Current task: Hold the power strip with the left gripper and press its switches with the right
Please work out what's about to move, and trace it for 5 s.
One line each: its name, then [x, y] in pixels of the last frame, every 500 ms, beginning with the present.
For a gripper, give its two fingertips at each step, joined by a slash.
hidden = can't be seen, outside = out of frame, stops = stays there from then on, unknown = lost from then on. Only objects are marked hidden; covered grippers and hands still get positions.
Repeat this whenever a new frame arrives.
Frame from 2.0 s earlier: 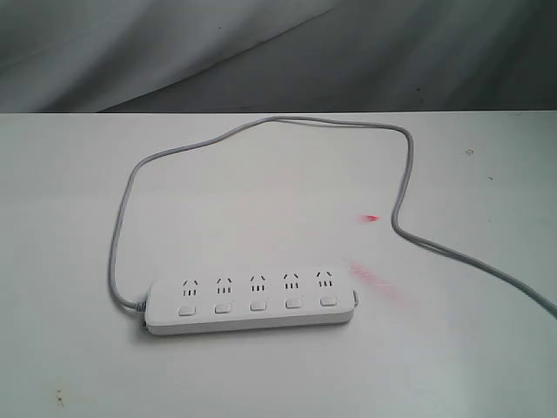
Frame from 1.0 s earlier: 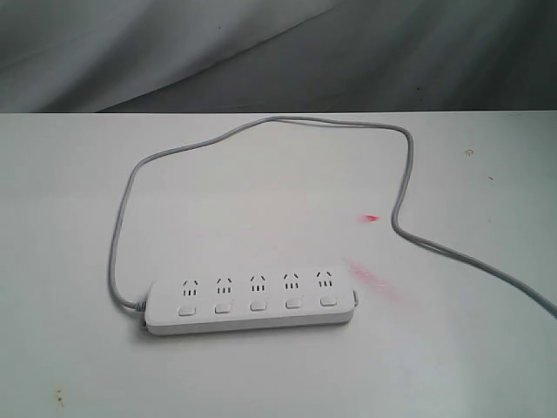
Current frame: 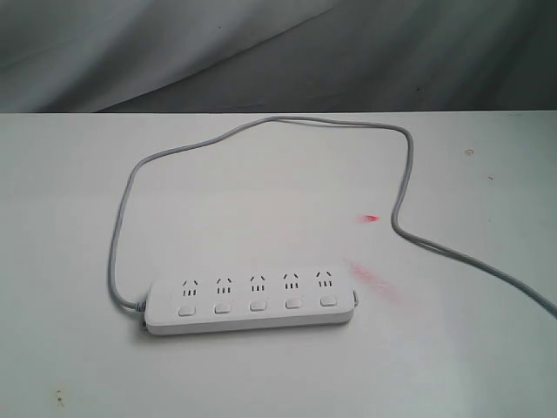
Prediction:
robot's left gripper: outside outside outside outside [82, 283]/[78, 299] [138, 236]/[138, 294] [149, 258]/[144, 311] [170, 262]/[165, 317] [173, 272]/[168, 322] stops

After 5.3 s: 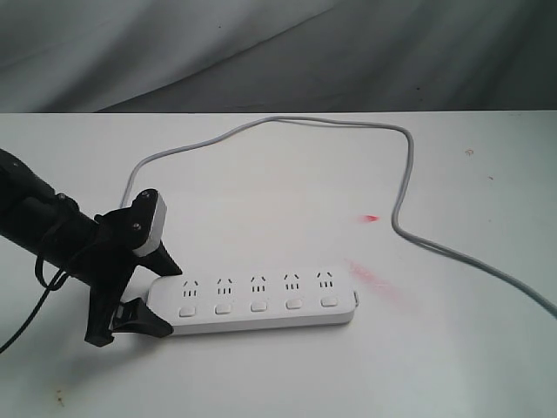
robot's right gripper: outside outside outside [405, 116]/[405, 116] [290, 194]/[293, 184] [234, 254]/[249, 213] [196, 287]/[208, 240] [181, 301]/[194, 253] [180, 307]/[194, 259] [180, 308]/[195, 261] [189, 315]/[205, 269]

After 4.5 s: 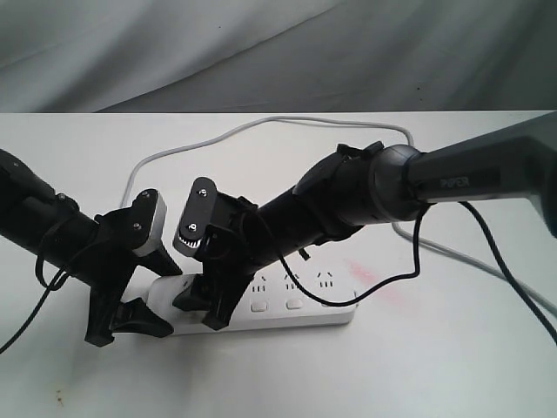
robot's right gripper: [180, 308]/[195, 261] [189, 315]/[205, 269] [187, 307]/[204, 261] [193, 258]/[209, 212] [205, 284]/[219, 239] [212, 297]/[224, 252] [216, 307]/[227, 263] [218, 310]/[231, 267] [219, 310]/[236, 269] [230, 314]/[247, 275] [233, 287]/[249, 246]

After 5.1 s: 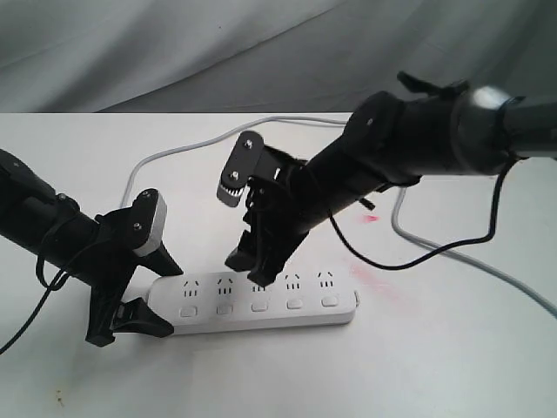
robot's right gripper: [234, 266]/[251, 225] [246, 253]/[263, 215] [250, 289]/[260, 248] [251, 303]/[258, 261] [250, 304]/[258, 262] [254, 307]/[265, 268] [262, 307]/[273, 268] [262, 281]/[275, 242] [271, 261]/[282, 219] [272, 291]/[276, 247] [285, 283]/[288, 243]

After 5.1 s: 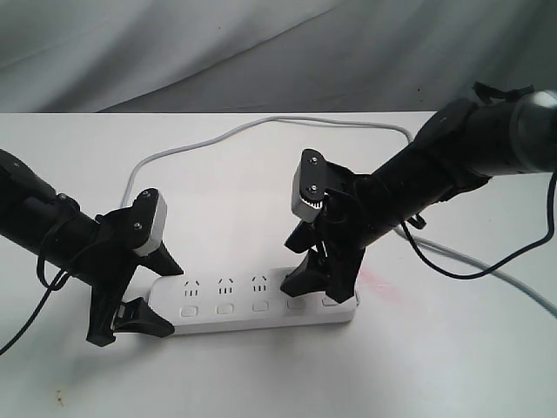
robot's right gripper: [286, 290]/[290, 250] [284, 295]/[289, 255] [289, 296]/[294, 257] [288, 304]/[294, 266] [294, 306]/[303, 269] [296, 303]/[306, 268] [296, 276]/[302, 235] [320, 267]/[325, 230] [324, 293]/[328, 256] [324, 296]/[328, 260] [328, 298]/[335, 264]

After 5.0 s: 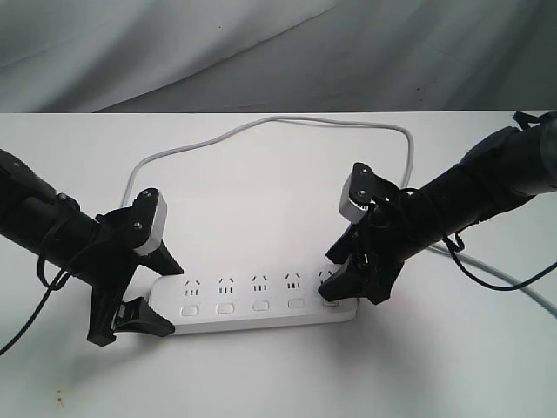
robot's right gripper: [328, 298]/[335, 264] [332, 300]/[341, 266] [321, 282]/[330, 248] [315, 201]/[332, 166] [348, 87]/[384, 51] outside outside outside outside outside outside

